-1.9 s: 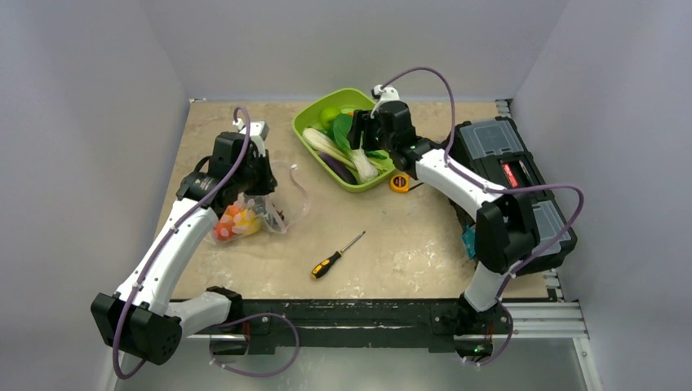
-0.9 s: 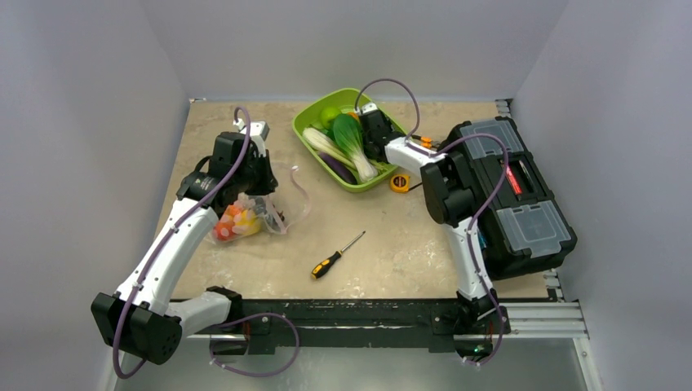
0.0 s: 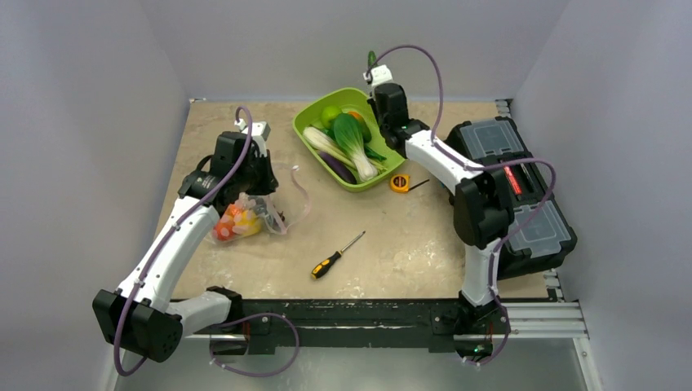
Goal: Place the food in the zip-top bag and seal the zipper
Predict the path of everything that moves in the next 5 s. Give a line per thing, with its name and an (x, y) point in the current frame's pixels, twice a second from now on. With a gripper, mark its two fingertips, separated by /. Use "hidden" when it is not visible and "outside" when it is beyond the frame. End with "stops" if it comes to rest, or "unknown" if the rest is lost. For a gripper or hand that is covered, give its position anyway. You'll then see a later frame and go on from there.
dark green cucumber: (377, 82) (332, 116) (329, 193) (320, 196) (311, 198) (295, 190) (280, 181) (267, 190) stops
yellow fruit: (247, 223) (247, 223) (247, 223) (247, 223) (247, 223) (245, 221) (248, 205) stops
red-orange vegetable: (226, 224) (226, 224) (226, 224) (226, 224) (226, 224) (226, 223) (231, 208) stops
robot's right gripper: (387, 107)/(390, 106) (342, 142)/(345, 141) (340, 209)/(342, 207) (341, 222)/(343, 220) (321, 210)/(323, 208) (303, 197)/(305, 196) (286, 184)/(288, 183) (275, 181)/(284, 179) (319, 158)/(328, 155) (356, 130)/(372, 130) (368, 132)/(382, 130)

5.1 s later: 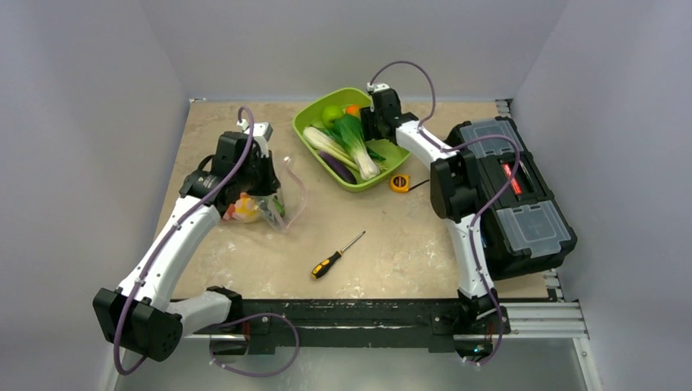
orange and green mango: (358, 117) (358, 116) (357, 113) (359, 111) (359, 104) (342, 138) (315, 183) (301, 189) (283, 182) (278, 185) (268, 194)
yellow fruit: (247, 210) (248, 210) (248, 210) (248, 210) (248, 210) (248, 210) (248, 210) (247, 210) (247, 212) (248, 219) (249, 229)
red-orange vegetable: (231, 208) (231, 208) (231, 208) (231, 208) (231, 208) (231, 208) (231, 208) (231, 209) (230, 211) (228, 219) (227, 229)
robot's right gripper: (367, 132)/(382, 130) (358, 111)/(373, 108) (354, 118)/(367, 115) (356, 115)/(369, 113) (364, 88)/(378, 86) (333, 149)/(342, 148) (317, 187)/(325, 184) (302, 198)/(310, 195) (283, 181)/(291, 182) (277, 186)/(285, 187) (268, 192)/(276, 192)

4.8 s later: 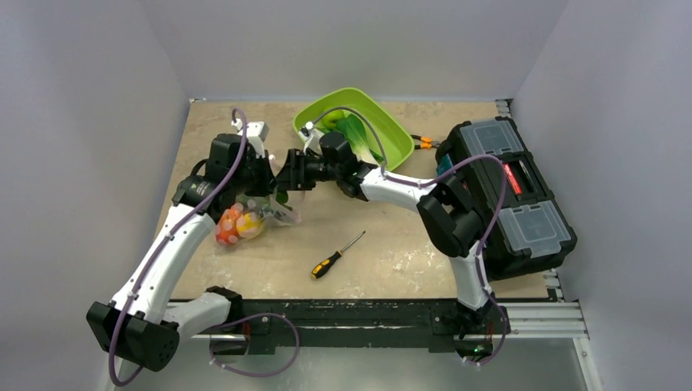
orange and green mango: (274, 190) (256, 203) (250, 205) (251, 209) stops
round green lime: (332, 114) (332, 114) (332, 114) (332, 114) (332, 114) hidden hidden hidden hidden (336, 73) (343, 81)
robot's right gripper: (269, 189)/(278, 189) (263, 197)/(272, 197) (257, 202)/(266, 202) (264, 200)/(277, 199) (290, 172)/(304, 168) (313, 132)/(333, 128) (311, 117)/(337, 107) (318, 115)/(342, 103) (323, 116)/(340, 107) (323, 95)/(342, 86) (327, 71)/(350, 64)

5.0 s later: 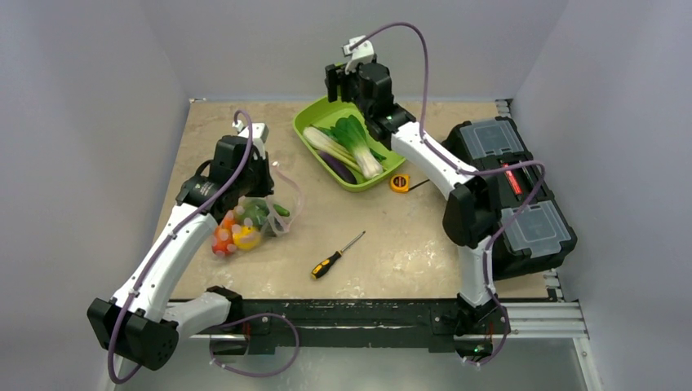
round green lime: (344, 82) (330, 151) (289, 199) (287, 205) stops
pale celery stalk: (331, 150) (331, 150) (331, 150) (331, 150) (331, 150) (331, 150) (333, 149) (344, 144) (347, 143) (340, 149) (336, 152)
robot's right gripper: (327, 78)/(350, 71) (322, 156)/(338, 147) (286, 201)/(294, 190) (279, 201)/(288, 192) (277, 207)/(289, 194) (296, 173)/(312, 162) (328, 157)/(337, 154) (351, 143)/(356, 141) (354, 134)/(362, 131) (323, 155)/(329, 155) (336, 128)/(344, 125)

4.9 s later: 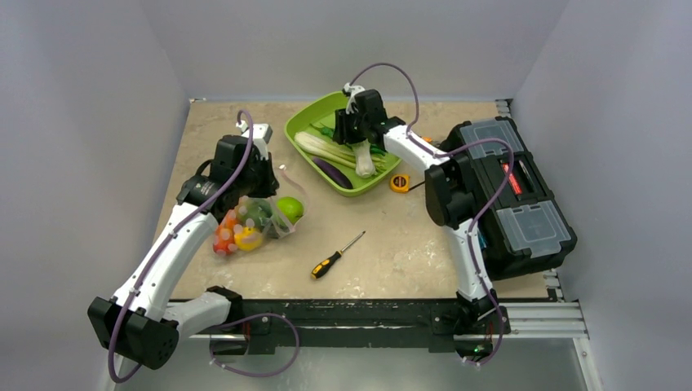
long green chili pepper: (338, 135) (338, 136) (339, 136) (340, 139) (342, 140) (342, 140) hidden (357, 144) (356, 141) (353, 136) (353, 128)
bok choy: (363, 143) (362, 143) (360, 143) (364, 144) (365, 146) (358, 146) (336, 154) stops
robot's right gripper: (334, 137)/(342, 136) (337, 130)/(341, 128) (335, 136)/(345, 130) (336, 135)/(350, 127) (349, 122)/(372, 116) (349, 143)/(364, 139) (316, 152)/(331, 146) (348, 120)/(366, 112) (363, 143)/(374, 135) (361, 137)/(367, 133) (361, 139)/(361, 139)

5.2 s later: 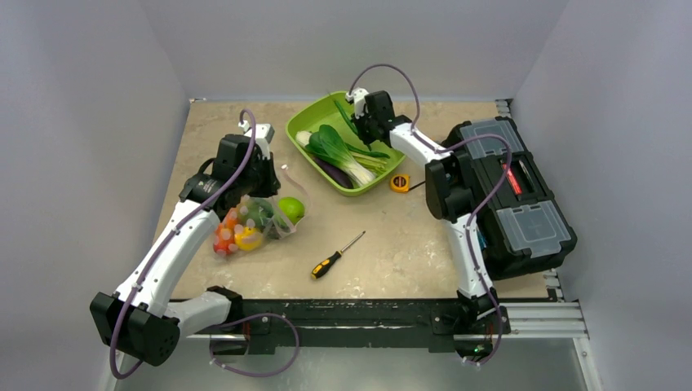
long green chili pepper: (353, 124) (353, 97) (317, 179) (332, 213) (322, 213) (307, 206) (301, 207) (297, 210) (285, 203) (281, 201) (277, 199)
robot's right gripper: (360, 134)/(360, 134) (361, 117)/(361, 117) (330, 194)/(330, 194) (351, 227)/(351, 227) (345, 232)/(345, 232) (322, 211)/(322, 211) (305, 207)/(305, 207) (314, 216)/(314, 216) (296, 201)/(296, 201) (292, 190)/(301, 186) (311, 194)/(321, 192)

